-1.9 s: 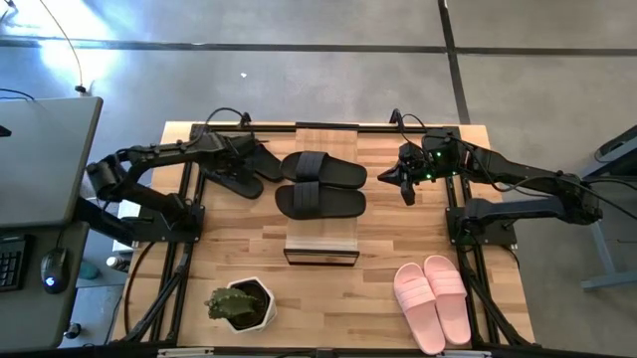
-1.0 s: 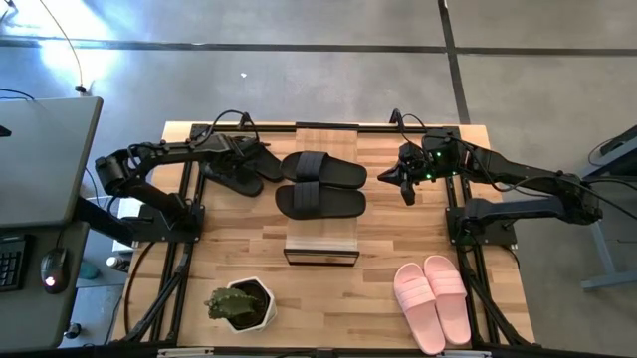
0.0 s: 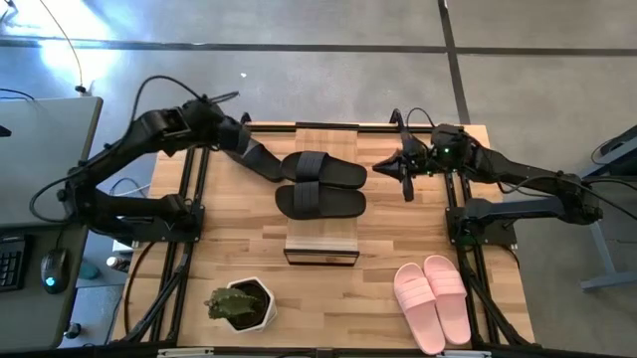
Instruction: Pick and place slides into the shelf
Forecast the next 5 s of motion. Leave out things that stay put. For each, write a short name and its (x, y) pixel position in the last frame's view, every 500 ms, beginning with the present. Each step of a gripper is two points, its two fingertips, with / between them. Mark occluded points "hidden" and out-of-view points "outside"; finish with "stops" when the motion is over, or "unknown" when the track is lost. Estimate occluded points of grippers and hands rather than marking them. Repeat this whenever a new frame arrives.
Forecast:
black slide sandal: (228, 136) (240, 137) (246, 141) (250, 145) (257, 150) (261, 153) (262, 153) (263, 153) (266, 152) (272, 150) (322, 155)
robot's left gripper: (216, 131)/(216, 131) (235, 129)/(235, 129) (241, 133)/(241, 133) (245, 138)/(245, 138) (253, 144)/(253, 144) (254, 145)/(254, 145) (254, 144)/(254, 144) (256, 144)/(256, 144) (264, 143)/(264, 143) (262, 142)/(264, 144) (253, 130)/(260, 137)
robot's right gripper: (372, 168)/(372, 167) (345, 148)/(344, 136) (302, 151)/(296, 139) (284, 155)/(278, 143) (274, 170)/(268, 159) (275, 178)/(269, 167) (276, 177)/(270, 166) (278, 173)/(272, 162) (283, 171)/(278, 163) (284, 170)/(282, 167) (290, 146)/(289, 143)

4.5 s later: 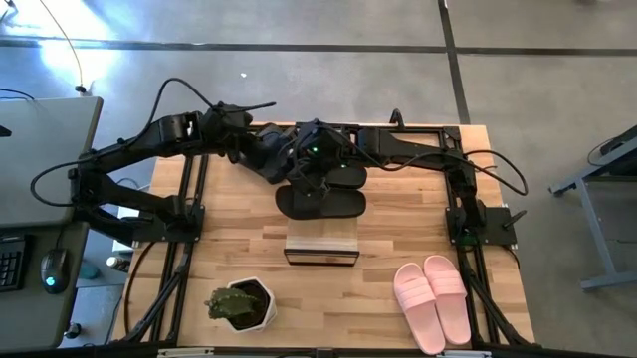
black slide sandal: (272, 150) (322, 155) (371, 160) (411, 175) (404, 205) (397, 216) (394, 220) (394, 223) stops
robot's left gripper: (262, 142)/(264, 144) (253, 130)/(260, 137) (239, 123)/(246, 130) (244, 121)/(251, 129) (253, 126)/(260, 135) (258, 129)/(264, 138) (258, 129)/(264, 138) (258, 129)/(264, 138) (259, 131)/(265, 141) (261, 135)/(266, 145) (262, 138)/(266, 148)
robot's right gripper: (284, 170)/(282, 167) (290, 146)/(289, 143) (375, 131)/(375, 128) (403, 186)/(405, 183) (389, 215)/(390, 213) (382, 232)/(384, 228) (381, 250)/(385, 241) (377, 258)/(382, 246) (424, 223)/(424, 223) (423, 219)/(423, 219) (425, 217)/(425, 217)

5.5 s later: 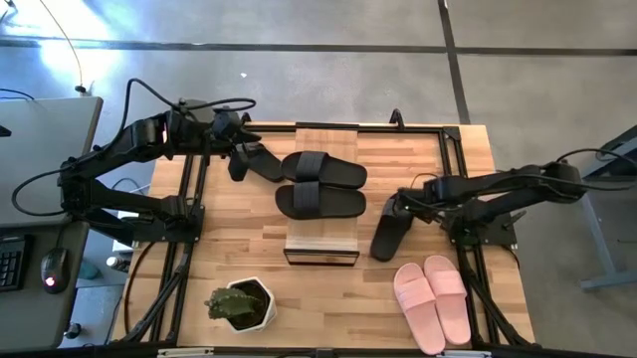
black slide sandal: (393, 226) (389, 225) (385, 224) (380, 223) (380, 226) (380, 227) (380, 227) (380, 227) (380, 227) (372, 225) (358, 223)
robot's right gripper: (416, 216)/(416, 216) (406, 211)/(406, 211) (387, 194)/(387, 194) (369, 197)/(369, 197) (367, 203)/(367, 203) (377, 194)/(377, 194) (398, 205)/(398, 205) (416, 241)/(416, 241) (413, 249)/(413, 249) (404, 236)/(404, 236) (391, 223)/(391, 223)

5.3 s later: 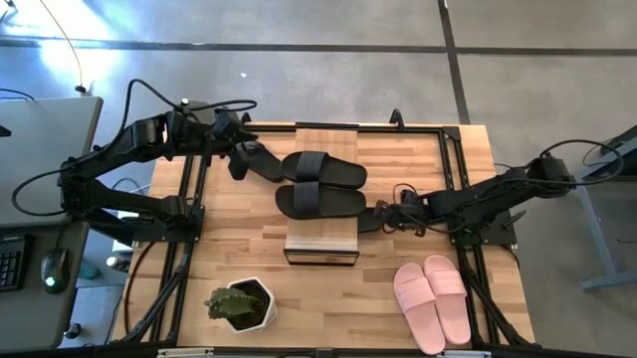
black slide sandal: (348, 222) (335, 220) stops
robot's left gripper: (258, 138)/(263, 147) (256, 135)/(262, 145) (242, 134)/(250, 142) (229, 136)/(237, 140) (232, 145)/(240, 147) (234, 147)/(241, 150) (232, 152)/(241, 156) (233, 149)/(241, 154) (244, 153)/(251, 158) (245, 152)/(252, 158) (251, 153)/(258, 159)
robot's right gripper: (384, 221)/(384, 221) (368, 224)/(368, 224) (368, 226)/(368, 226) (371, 225)/(371, 225) (380, 220)/(380, 220) stops

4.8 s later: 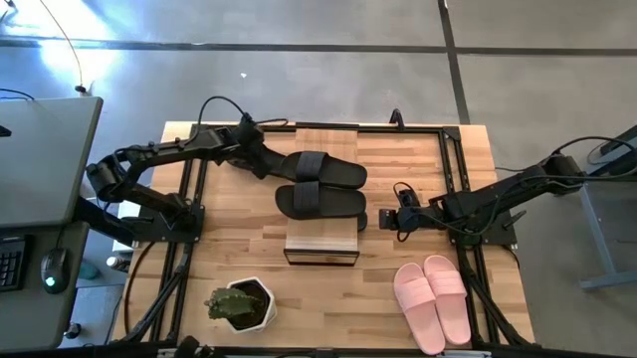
black slide sandal: (259, 159) (259, 159) (254, 160) (251, 155) (247, 146) (241, 135) (241, 123) (247, 117) (258, 123) (268, 128) (277, 130)
robot's left gripper: (254, 152)/(261, 159) (249, 154)/(256, 160) (244, 152)/(245, 153) (242, 152)/(242, 152) (231, 135)/(231, 136) (224, 124)/(224, 124) (226, 109)/(226, 109) (235, 105)/(235, 105) (250, 114)/(250, 114) (261, 117)/(261, 117) (269, 121)/(269, 121)
robot's right gripper: (379, 221)/(379, 221) (379, 221)/(379, 221) (379, 220)/(379, 220) (379, 220)/(379, 220) (378, 218)/(378, 218) (379, 193)/(379, 193) (366, 144)/(367, 141) (301, 140)/(301, 122) (288, 141)/(286, 123) (292, 155)/(289, 138) (292, 162)/(287, 146)

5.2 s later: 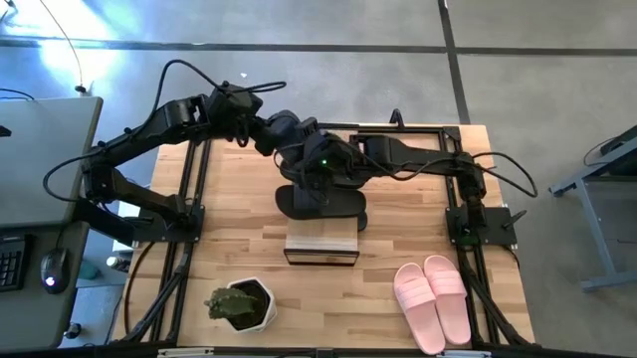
black slide sandal: (280, 131) (299, 133) (348, 133) (398, 132) (398, 196) (411, 205) (401, 211) (400, 214) (400, 217) (399, 220) (398, 223)
robot's left gripper: (270, 123)/(270, 123) (272, 128)/(274, 130) (259, 121)/(265, 128) stops
robot's right gripper: (297, 158)/(293, 147) (304, 152)/(304, 149) (334, 136)/(335, 133) (407, 151)/(408, 148) (402, 209)/(404, 206) (409, 211)/(411, 209) (395, 226)/(396, 223) (392, 239)/(396, 234) (388, 248)/(395, 237) (385, 252)/(392, 241) (386, 257)/(393, 246)

